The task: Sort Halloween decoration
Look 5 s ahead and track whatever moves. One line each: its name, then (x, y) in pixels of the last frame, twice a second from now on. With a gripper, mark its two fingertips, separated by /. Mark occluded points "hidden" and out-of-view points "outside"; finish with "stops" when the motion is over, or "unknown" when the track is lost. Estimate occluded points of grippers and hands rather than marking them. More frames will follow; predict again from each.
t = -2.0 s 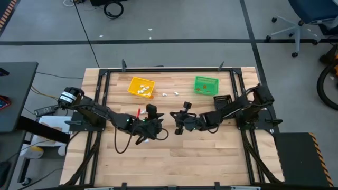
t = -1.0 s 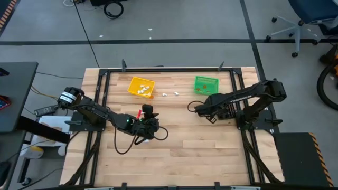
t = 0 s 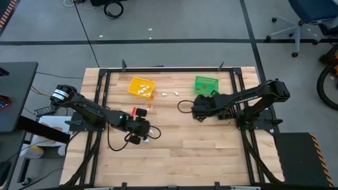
black toy spider: hidden hidden hidden hidden hidden hidden (157, 126) (163, 123) (170, 120) stops
robot's left gripper: (147, 124)/(146, 128) (144, 128)/(144, 132) (144, 128)/(143, 132) (144, 130)/(144, 131) (144, 130)/(144, 133) (144, 131)/(144, 131) (151, 129)/(151, 129) (164, 122)/(164, 122) (171, 120)/(171, 120) stops
robot's right gripper: (202, 106)/(205, 102) (183, 111)/(185, 107) (177, 112)/(179, 107) (173, 114)/(175, 110) (173, 114)/(175, 110) (174, 115)/(175, 110) (172, 120)/(173, 115) (170, 123)/(171, 118) (169, 122)/(170, 116) (168, 120)/(168, 117) (168, 120)/(168, 119)

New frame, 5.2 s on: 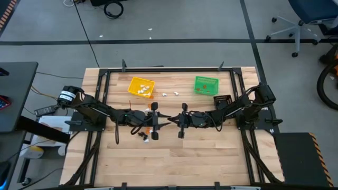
black toy spider: (170, 119) (169, 121) (171, 121) (172, 122) (174, 122) (177, 122) (181, 132) (184, 140) (181, 141) (177, 141) (177, 141)
robot's left gripper: (171, 118)/(171, 123) (171, 119)/(171, 121) (171, 121)/(171, 121) (171, 121)/(171, 121) (174, 121)/(174, 121) (180, 121)/(180, 121) (182, 124)/(182, 124) (172, 135)/(172, 135) (171, 135)/(171, 135) (171, 133)/(171, 133) (167, 142)/(167, 142)
robot's right gripper: (168, 119)/(168, 119) (167, 122)/(167, 121) (168, 122)/(168, 122) (167, 123)/(167, 122) (168, 124)/(168, 123) (173, 122)/(173, 121) (183, 126)/(183, 126) (181, 141)/(181, 136) (183, 144)/(181, 138) (182, 144)/(180, 139) (178, 143)/(177, 137)

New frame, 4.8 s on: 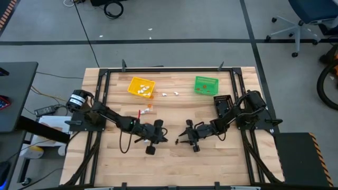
black toy spider: (177, 141) (177, 141) (177, 141) (176, 142) (177, 139) (183, 131) hidden hidden hidden hidden hidden
robot's left gripper: (167, 141)/(167, 141) (167, 139)/(167, 139) (163, 135)/(163, 135) (162, 134)/(162, 134) (161, 136)/(161, 136) (160, 138)/(160, 138) (160, 138)/(160, 138) (160, 138)/(160, 138) (160, 137)/(160, 137) (152, 131)/(152, 131) (146, 134)/(146, 134)
robot's right gripper: (180, 142)/(179, 137) (176, 144)/(174, 137) (172, 148)/(170, 141) (172, 145)/(172, 143) (175, 141)/(174, 140) (185, 131)/(185, 129) (203, 112)/(203, 111) (219, 102)/(220, 101) (220, 104)/(223, 102) (199, 103)/(201, 101) (174, 117)/(175, 113)

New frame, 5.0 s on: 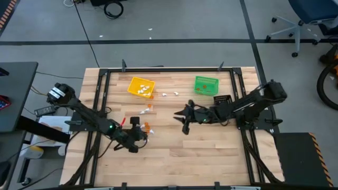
small orange pumpkin: (148, 128) (148, 128) (148, 128) (148, 128) (148, 128) (148, 128) hidden hidden (158, 133) stops
robot's left gripper: (146, 134)/(146, 134) (143, 131)/(143, 131) (142, 125)/(141, 127) (140, 124)/(140, 128) (138, 124)/(138, 128) stops
robot's right gripper: (174, 117)/(175, 113) (162, 119)/(162, 116) (160, 119)/(161, 115) (151, 126)/(151, 120) (147, 129)/(146, 123) (142, 127)/(142, 121) (146, 126)/(145, 120) (146, 125)/(146, 121) (150, 121)/(150, 119) (167, 101)/(167, 99) (188, 87)/(189, 85)

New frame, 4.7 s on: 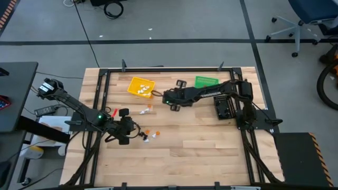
small white ghost: hidden hidden (176, 93) (176, 93) hidden hidden hidden hidden hidden hidden (147, 90)
robot's left gripper: (136, 124)/(136, 129) (136, 124)/(136, 129) (136, 124)/(136, 129) (136, 124)/(136, 129) (136, 124)/(136, 128) (136, 124)/(136, 128) (136, 123)/(136, 127) (136, 123)/(136, 127) (136, 123)/(136, 127) (136, 123)/(136, 127) (137, 118)/(138, 122)
robot's right gripper: (175, 94)/(176, 91) (194, 85)/(195, 83) (199, 87)/(201, 84) (197, 85)/(200, 81) (176, 91)/(178, 87) (176, 95)/(178, 91) (175, 96)/(177, 93) (175, 97)/(176, 94) (172, 99)/(173, 98) (160, 98)/(160, 97) (150, 90)/(151, 88)

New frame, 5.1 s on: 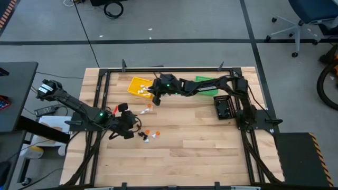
small white ghost: (165, 94) hidden hidden hidden hidden hidden hidden hidden (162, 100) (160, 100) (158, 100)
robot's right gripper: (148, 91)/(148, 89) (143, 90)/(144, 88) (148, 91)/(149, 88) (161, 96)/(163, 92) (162, 95)/(166, 89) (163, 96)/(166, 91) (165, 99)/(166, 95) (164, 101)/(165, 98) (164, 101)/(164, 100) stops

